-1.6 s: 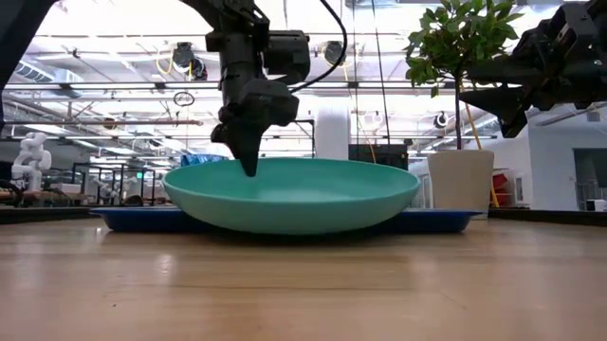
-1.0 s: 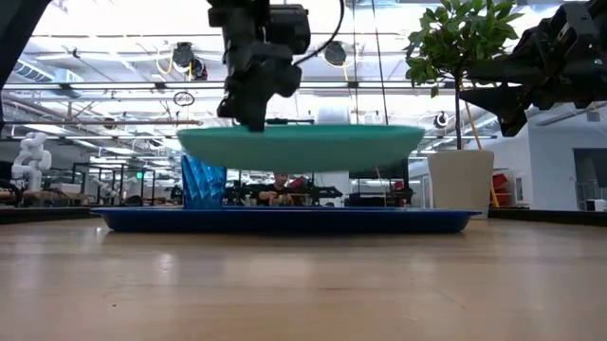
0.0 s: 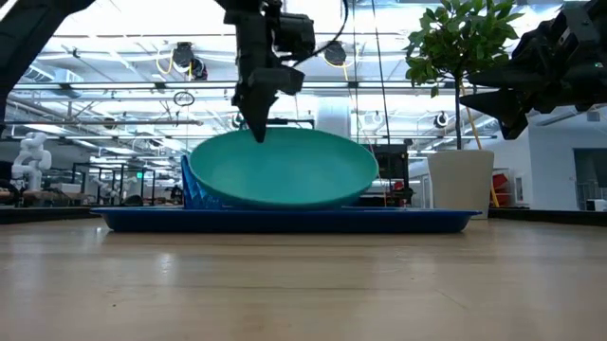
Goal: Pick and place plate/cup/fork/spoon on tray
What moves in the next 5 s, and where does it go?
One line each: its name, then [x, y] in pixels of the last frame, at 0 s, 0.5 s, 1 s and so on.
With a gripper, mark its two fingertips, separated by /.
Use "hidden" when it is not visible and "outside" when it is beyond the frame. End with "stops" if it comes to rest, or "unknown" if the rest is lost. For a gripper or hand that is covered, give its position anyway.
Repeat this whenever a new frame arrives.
teal plate: [284, 169] [287, 177] [290, 185] [293, 193] [294, 199] [295, 204] stops
robot's left gripper: [259, 141]/[259, 141] [271, 158]/[271, 158] [270, 162]/[270, 163] [272, 180]/[273, 180] [275, 179]/[275, 179] [273, 179]/[276, 180] [277, 179]/[279, 180] [316, 149]/[320, 148] [356, 149]/[359, 148] [373, 157]/[377, 155] [370, 195]/[373, 194]

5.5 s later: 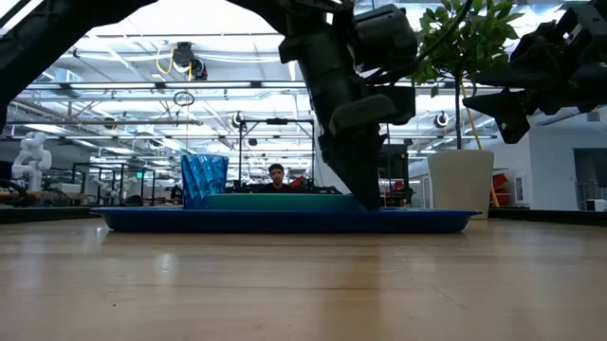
robot's left gripper: [369, 204]/[372, 204] [363, 206]/[366, 206] [386, 146]/[390, 142] [372, 102]/[377, 100] [379, 142]/[385, 142] [346, 140]/[349, 141] [387, 153]/[393, 152] [391, 185]/[397, 185] [394, 190]/[401, 190] [421, 146]/[428, 145] [321, 81]/[323, 82]
robot's right gripper: [480, 93]/[471, 111] [480, 93]/[471, 111] [480, 94]/[471, 111] [479, 93]/[470, 111] [472, 80]/[464, 97] [467, 86]/[462, 101] [465, 82]/[461, 98] [465, 81]/[461, 97] [465, 82]/[461, 99] [469, 79]/[462, 93] [470, 84]/[462, 98]

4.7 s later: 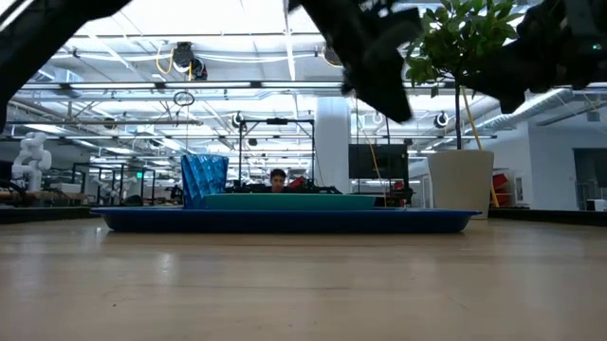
teal plate: [289, 207] [289, 207] [289, 207] [289, 207] [289, 207] [289, 207] [290, 207] [290, 207] [313, 208] [324, 208] [324, 208]
dark blue tray: [286, 220] [286, 220] [286, 220] [286, 220] [286, 220] [286, 220] [286, 221] [285, 222] [320, 225] [340, 227] [340, 227]
blue faceted cup: [205, 187] [205, 187] [205, 187] [205, 187] [205, 187] [205, 187] [207, 187] [209, 187] [225, 187] [231, 187] [231, 187]
robot's left gripper: [399, 117]/[405, 115] [280, 51]/[282, 52] [229, 61]/[231, 60] [206, 79]/[207, 74] [202, 85]/[203, 81] stops
robot's right gripper: [470, 63]/[464, 77] [461, 89]/[453, 102] [409, 62]/[404, 72] [396, 92]/[393, 100] [438, 156]/[433, 161] [437, 182]/[433, 183] [436, 208]/[432, 206] [445, 210]/[440, 210] [500, 212]/[486, 215] [472, 159]/[462, 164] [437, 159]/[436, 159]

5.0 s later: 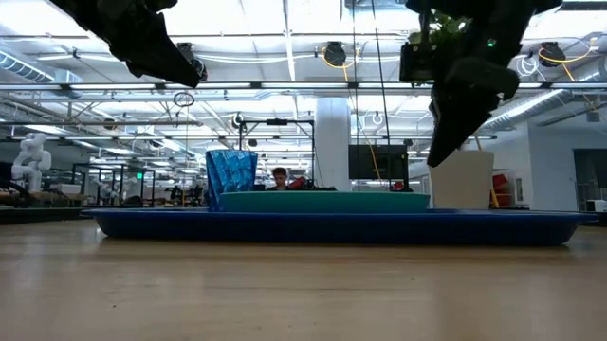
teal plate: [324, 208] [324, 208] [324, 208] [324, 208] [322, 208] [314, 208] [305, 208] stops
dark blue tray: [340, 227] [340, 227] [340, 227] [340, 227] [336, 227] [324, 226] [311, 228] stops
blue faceted cup: [231, 187] [231, 187] [231, 187] [231, 187] [230, 187] [222, 187] [212, 186] stops
robot's right gripper: [437, 159]/[436, 159] [390, 153]/[390, 153] [359, 171]/[359, 171] [358, 191]/[358, 191] [351, 199]/[351, 199] [338, 205]/[338, 205] [325, 204]/[325, 204] [324, 206]/[324, 206] [347, 155]/[347, 155] [429, 180]/[429, 180] [430, 200]/[430, 200]

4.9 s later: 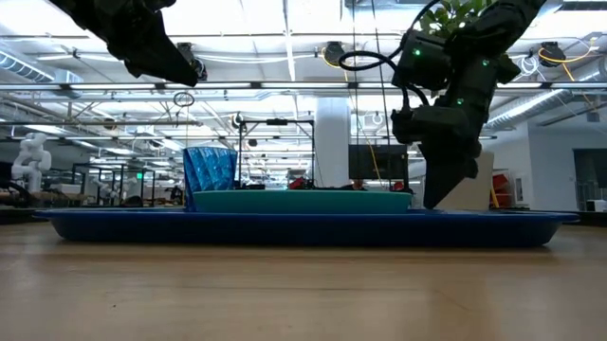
teal plate: [302, 208] [305, 208] [307, 208] [302, 208] [302, 208] [302, 208] [301, 208] [298, 208] [291, 208] stops
robot's right gripper: [432, 200]/[432, 200] [455, 206]/[455, 206] [472, 211]/[472, 211] [448, 206]/[448, 206] [441, 164]/[441, 164] [507, 142]/[507, 142] [457, 197]/[457, 197] [415, 200]/[415, 200] [415, 200]/[415, 200] [401, 195]/[401, 195] [446, 197]/[446, 197]

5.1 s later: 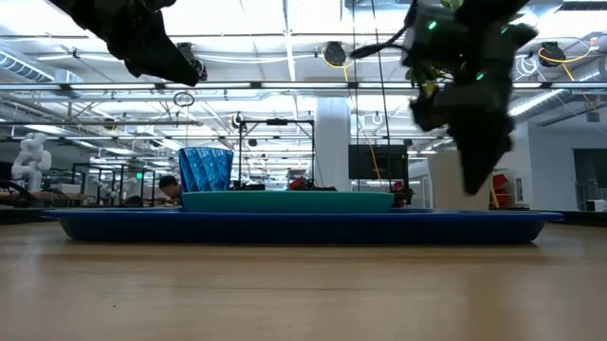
robot's left gripper: [199, 83]/[199, 79] [201, 83]/[202, 80] [202, 84]/[202, 83] [199, 91]/[199, 90] [200, 99]/[200, 99] [200, 98]/[201, 98] [200, 98]/[201, 98] [200, 98]/[201, 98] stops
robot's right gripper: [470, 187]/[470, 187] outside outside outside outside outside outside outside outside outside [574, 171]/[575, 171]

